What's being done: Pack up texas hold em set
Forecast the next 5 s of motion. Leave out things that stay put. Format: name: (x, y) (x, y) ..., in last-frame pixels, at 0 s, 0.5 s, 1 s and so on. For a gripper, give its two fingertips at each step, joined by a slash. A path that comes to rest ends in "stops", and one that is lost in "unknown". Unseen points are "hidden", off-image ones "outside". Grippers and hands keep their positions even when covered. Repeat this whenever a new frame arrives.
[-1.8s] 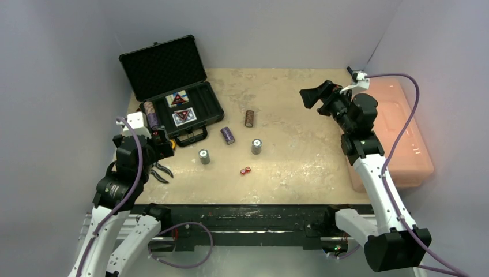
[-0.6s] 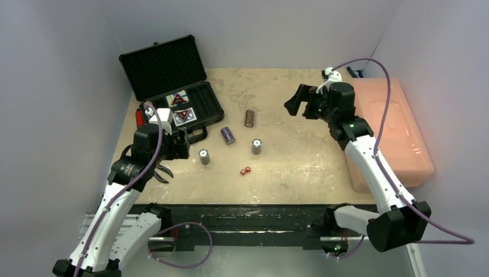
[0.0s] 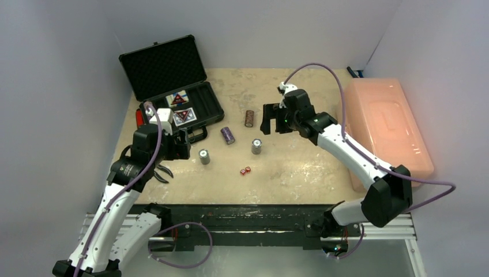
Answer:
grey-white poker chip stack: (257, 146) (257, 146) (257, 146) (257, 146) (257, 146) (257, 148) (255, 144) (250, 153) (247, 158) (244, 160) (243, 159)
robot's left gripper: (167, 145)/(189, 145) (167, 144)/(189, 145) (167, 144)/(190, 145) (167, 144)/(190, 145) (167, 144)/(190, 145) (168, 144)/(190, 146) (179, 143)/(199, 147) (199, 144)/(215, 154) (214, 145)/(226, 161) (231, 151)/(238, 168) (240, 152)/(246, 167)
robot's right gripper: (262, 127)/(282, 125) (250, 138)/(269, 135) (248, 142)/(265, 140) (251, 145)/(264, 143) (252, 145)/(260, 143) (253, 146)/(261, 144) (252, 142)/(261, 140) (248, 151)/(256, 149) (246, 157)/(252, 155) (243, 158)/(249, 155) (241, 157)/(246, 154)

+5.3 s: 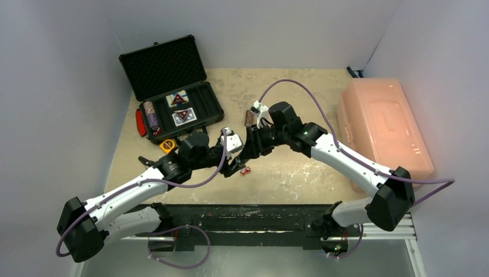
grey-white poker chip stack: (243, 158) (244, 157) (244, 156) (241, 152) (229, 138) hidden hidden (209, 96) stops
robot's left gripper: (240, 151)/(246, 165) (242, 154)/(246, 162) (243, 153)/(246, 161) (235, 152)/(240, 159) (220, 138)/(227, 142) (215, 115)/(223, 117) (206, 100)/(214, 100) (207, 93)/(214, 92) stops
robot's right gripper: (240, 157)/(246, 154) (241, 156)/(246, 153) (240, 153)/(251, 148) (244, 143)/(261, 136) (253, 138)/(272, 133) (256, 138)/(277, 134) (260, 138)/(280, 134) (262, 139)/(283, 136) stops

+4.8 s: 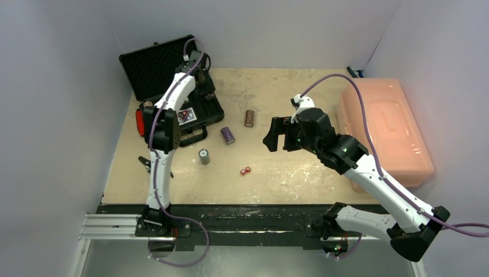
robot's left gripper: (206, 95)/(212, 92) (206, 95)/(212, 92) (203, 93)/(216, 87) (202, 86)/(207, 83) (207, 93)/(209, 93) (208, 95)/(210, 95) (212, 102)/(213, 101) (213, 95)/(215, 95) (212, 92)/(217, 90) (194, 85)/(212, 77) (179, 109)/(199, 101)
robot's right gripper: (264, 140)/(285, 137) (264, 140)/(286, 137) (264, 141)/(285, 138) (264, 141)/(285, 138) (264, 142)/(285, 139) (264, 142)/(285, 139) (264, 142)/(285, 139) (264, 143)/(285, 140) (264, 143)/(285, 140) (262, 143)/(283, 139) (246, 136)/(266, 130)

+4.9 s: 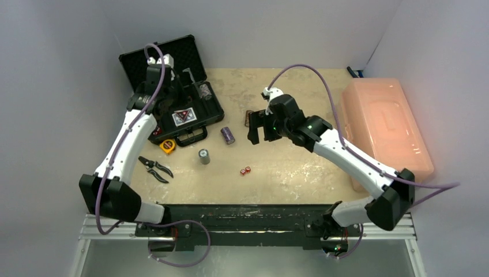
purple poker chip stack: (228, 135) (228, 135) (228, 135) (228, 135) (228, 135) (228, 135) hidden (218, 131) (213, 127) stops
robot's left gripper: (180, 101)/(201, 93) (167, 142)/(189, 136) (172, 152)/(192, 149) (172, 151)/(192, 149) (173, 151)/(193, 149) (173, 151)/(193, 149) (178, 149)/(197, 147) (195, 143)/(209, 139) (205, 135)/(214, 132) (206, 131)/(213, 129) (207, 130)/(214, 128)
robot's right gripper: (249, 136)/(269, 131) (232, 131)/(249, 124) (223, 135)/(237, 129) (221, 140)/(234, 134) (224, 139)/(233, 135) (228, 141)/(235, 138) (232, 147)/(239, 143) (221, 142)/(228, 139) (211, 140)/(217, 138) stops

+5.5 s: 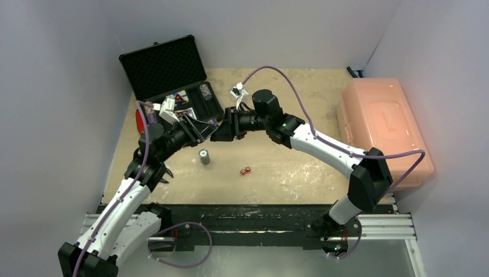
purple poker chip stack: (212, 125) (212, 123) (212, 121) (212, 117) (213, 107) (213, 101) stops
robot's left gripper: (213, 127)/(217, 125) (211, 129)/(216, 126) (209, 127)/(214, 124) (207, 113)/(214, 110) (208, 101)/(215, 98) (208, 97)/(215, 94) (207, 101)/(214, 99) (207, 101)/(213, 99) (207, 101)/(214, 98) (203, 100)/(216, 94) (207, 100)/(214, 98)
robot's right gripper: (211, 139)/(216, 137) (209, 139)/(219, 135) (216, 132)/(228, 124) (226, 130)/(242, 124) (234, 128)/(253, 121) (239, 130)/(258, 123) stops

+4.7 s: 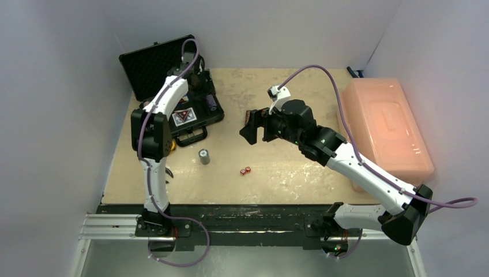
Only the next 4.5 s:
robot's left gripper: (202, 99)/(215, 95) (212, 104)/(217, 103) (218, 108)/(222, 107) (218, 106)/(222, 106) (217, 103)/(222, 102) (212, 114)/(218, 114) stops

